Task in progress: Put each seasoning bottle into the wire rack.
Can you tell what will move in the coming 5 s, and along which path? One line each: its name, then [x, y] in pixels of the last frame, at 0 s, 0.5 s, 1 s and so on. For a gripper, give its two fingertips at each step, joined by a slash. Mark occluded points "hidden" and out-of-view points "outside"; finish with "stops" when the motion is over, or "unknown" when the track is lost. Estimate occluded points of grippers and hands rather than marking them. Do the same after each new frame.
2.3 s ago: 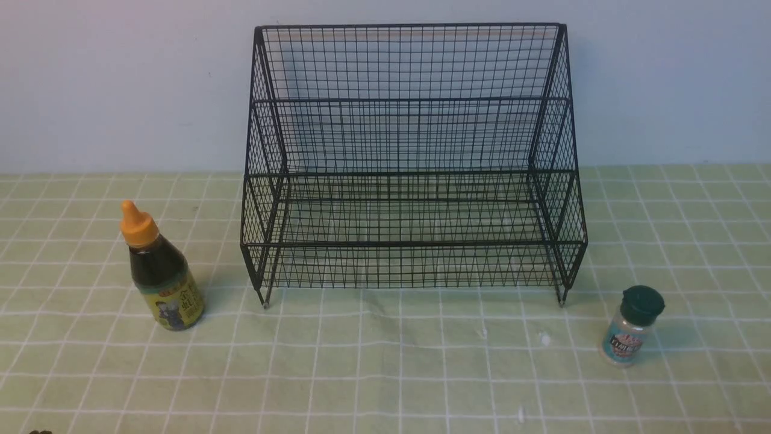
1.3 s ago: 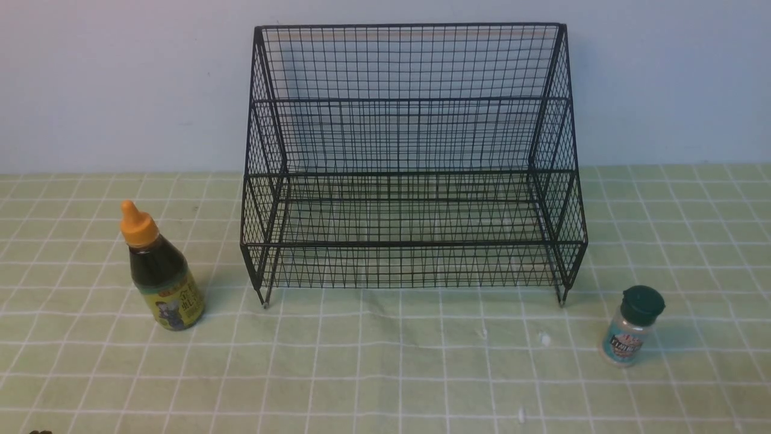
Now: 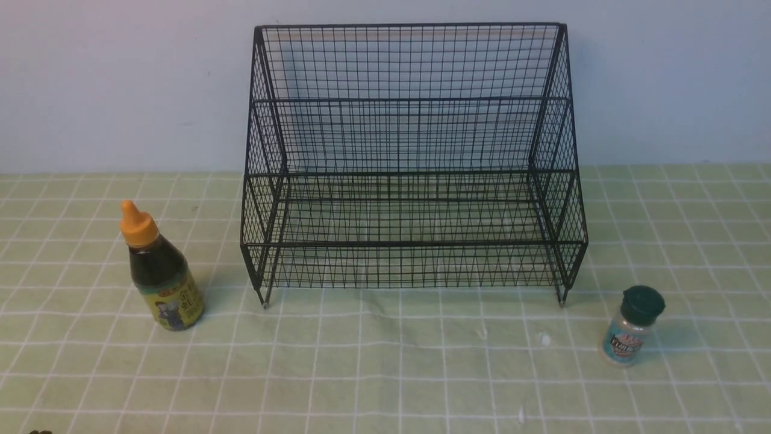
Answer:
small shaker with green cap: [632, 325] [647, 305] [661, 285] [676, 265] [587, 196] [534, 216] [526, 231] stops
robot's right gripper: outside [650, 278]/[703, 271] [627, 325]/[661, 320] [676, 264]/[715, 255] [576, 158]/[609, 148] [521, 221]/[549, 207] [515, 238]/[550, 221] [682, 55]/[701, 48] outside outside outside

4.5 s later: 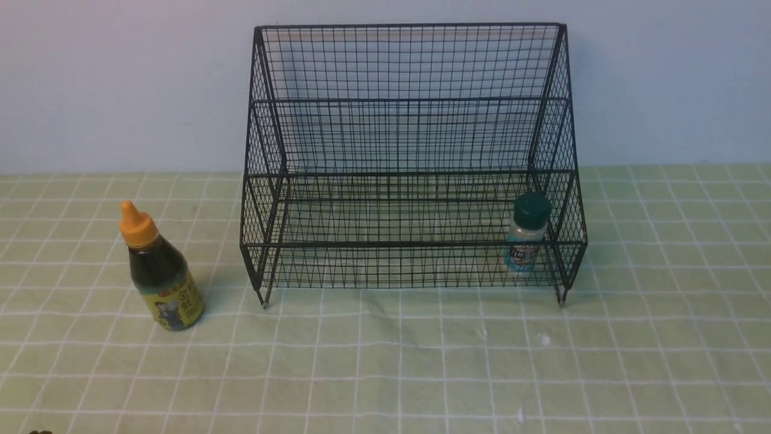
robot's left gripper: outside outside outside outside outside outside outside [20, 270]/[20, 270] [103, 202]/[104, 202] [84, 201]/[143, 208] [118, 226]/[171, 232]

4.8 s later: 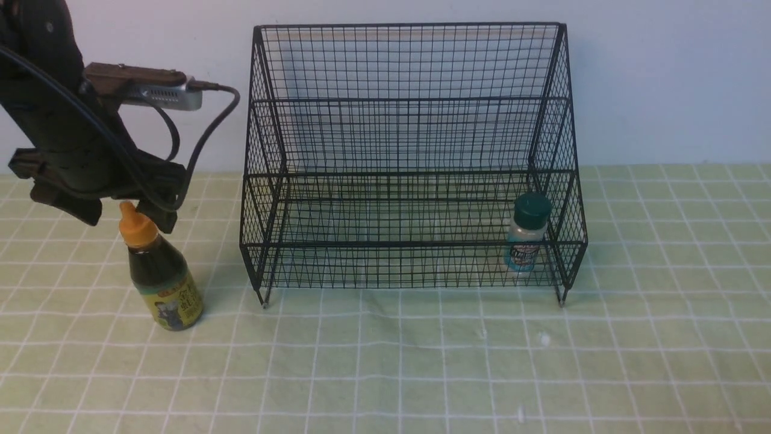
dark sauce bottle with orange cap: [163, 270] [154, 282] [137, 108] [265, 98] [287, 118] [298, 159] [318, 176] stops
robot's left gripper: [101, 218]/[167, 225] [130, 240]/[160, 243] [96, 73]/[131, 72] [233, 20]/[264, 18] [263, 60]/[291, 61] [279, 128]/[304, 133] [298, 135]/[333, 144] [245, 15]/[252, 16] [69, 111]/[69, 111] outside outside

